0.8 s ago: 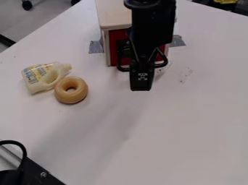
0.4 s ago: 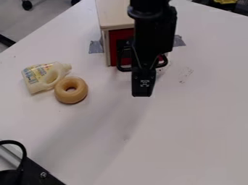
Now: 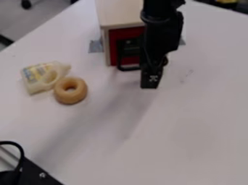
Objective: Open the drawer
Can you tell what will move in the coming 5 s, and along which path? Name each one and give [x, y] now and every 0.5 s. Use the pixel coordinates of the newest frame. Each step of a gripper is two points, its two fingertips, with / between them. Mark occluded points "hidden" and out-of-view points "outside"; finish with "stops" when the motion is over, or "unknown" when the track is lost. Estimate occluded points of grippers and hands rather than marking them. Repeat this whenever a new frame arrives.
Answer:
red wooden drawer with black handle: [135, 36] [135, 36] [135, 36] [135, 36] [135, 39] [135, 42] [136, 46] [136, 49] [137, 52] [138, 56] [139, 59]
black robot gripper: [149, 87]/[148, 65] [148, 86]/[147, 64] [148, 84]/[146, 63] [145, 85]/[145, 65] [144, 82]/[144, 74] [144, 84]/[144, 76] [144, 89]/[144, 81] [145, 93]/[145, 85] [146, 98]/[146, 89] [147, 103]/[147, 94] [148, 109]/[148, 100]

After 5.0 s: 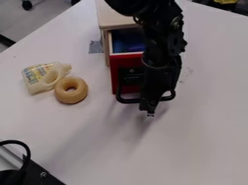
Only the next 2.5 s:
red wooden drawer with black handle: [139, 59] [140, 62] [143, 66] stops
black robot gripper: [148, 109]/[148, 100] [149, 114]/[149, 102] [154, 127]/[153, 100] [158, 116]/[156, 90] [158, 105]/[156, 80] [150, 102]/[149, 76]

